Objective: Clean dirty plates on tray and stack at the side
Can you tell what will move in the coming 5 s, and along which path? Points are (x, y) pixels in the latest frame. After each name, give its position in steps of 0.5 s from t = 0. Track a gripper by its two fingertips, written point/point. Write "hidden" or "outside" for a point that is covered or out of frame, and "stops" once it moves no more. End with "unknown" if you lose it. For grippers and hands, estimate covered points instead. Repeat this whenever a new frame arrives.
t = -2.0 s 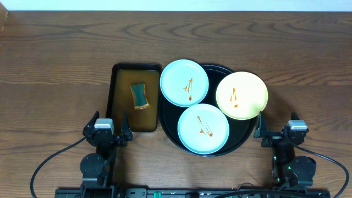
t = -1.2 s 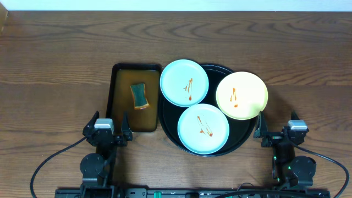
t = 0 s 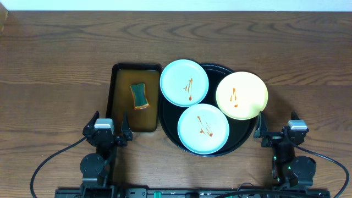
left gripper: (97, 112)/(125, 113) (98, 114)/(126, 115) (90, 108)/(124, 110) (93, 104)/(127, 105) (96, 91)/(128, 91) (112, 81)/(140, 80) (123, 84)/(149, 83) (125, 87)/(150, 86) (126, 91)/(149, 90) (127, 95)/(148, 94) (128, 97)/(146, 96)
right gripper: (261, 112)/(294, 112) (260, 112)/(291, 114) (257, 110)/(282, 110) (247, 109)/(256, 111) (237, 116)/(243, 117) (228, 121)/(233, 119) (226, 125)/(229, 120) (224, 126)/(227, 121) stops

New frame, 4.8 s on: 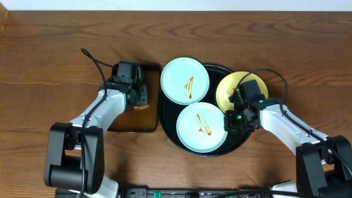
left gripper: (128, 97)/(147, 96) (129, 97)/(145, 96) (130, 96)/(143, 96) (131, 97)/(142, 97) (131, 97)/(142, 97) (130, 96)/(143, 96) (128, 94)/(145, 94) (127, 92)/(147, 92) (126, 88)/(147, 88) (125, 86)/(147, 86) (129, 92)/(143, 92)

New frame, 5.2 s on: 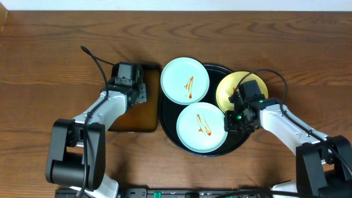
green and yellow sponge: hidden hidden (133, 76) (131, 62) (132, 66) (132, 69) (146, 90) (185, 103) (208, 119) (206, 120) (198, 116)
left gripper: (131, 94)/(142, 94) (130, 88)/(140, 88) (127, 78)/(137, 78) (125, 64)/(135, 64) (125, 68)/(136, 68) (126, 71)/(136, 71) (140, 87)/(148, 91) (180, 100)/(186, 106) (202, 116)/(209, 123) (201, 117)/(208, 123) (193, 114)/(201, 120)

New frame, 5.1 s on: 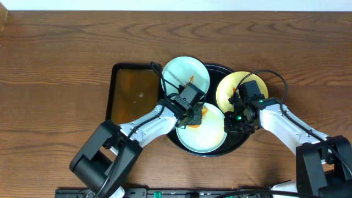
green and yellow sponge: (196, 115) hidden hidden hidden (136, 103) stops
light blue plate: (201, 128) (201, 128) (201, 128) (201, 128) (200, 127) (200, 127) (202, 122) (214, 121) (221, 119) (222, 114) (223, 115)
left gripper: (191, 113)/(200, 119) (177, 112)/(186, 117) (149, 103)/(159, 107) (141, 102)/(151, 105) (135, 103)/(145, 104) stops
right gripper: (224, 126)/(225, 123) (223, 126)/(225, 123) (223, 127)/(225, 123) (223, 126)/(224, 123) (222, 126)/(224, 123) (222, 126)/(223, 123) (225, 120)/(226, 117) (234, 119)/(234, 115) (239, 117)/(239, 114) (240, 112)/(240, 109) (240, 112)/(241, 109)

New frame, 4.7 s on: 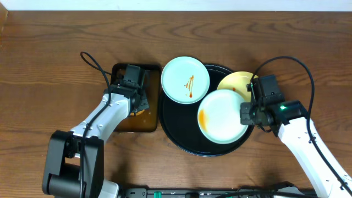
light blue plate: (223, 117) (223, 113) (223, 109) (227, 101) (234, 97) (235, 98) (235, 98) (235, 98) (235, 98) (233, 98) (230, 97)
right gripper: (240, 113)/(241, 110) (240, 111)/(240, 108) (239, 106)/(240, 103) (243, 100)/(244, 96) (247, 96)/(250, 93) (249, 95)/(255, 92) (257, 95)/(262, 91) (258, 96)/(261, 91) (253, 98)/(255, 93) (251, 98)/(252, 95) (250, 97)/(252, 93)

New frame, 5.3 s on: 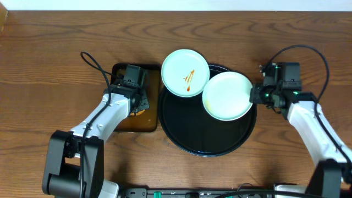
light blue plate: (228, 96) (227, 102) (227, 102) (227, 102) (227, 102) (228, 101) (228, 101) (227, 103) stops
right gripper: (250, 97)/(252, 92) (254, 96)/(257, 91) (217, 103)/(224, 101) (206, 111)/(212, 109) (202, 115)/(207, 113) (203, 116)/(207, 113) (203, 116)/(207, 113) (200, 113)/(204, 110) stops

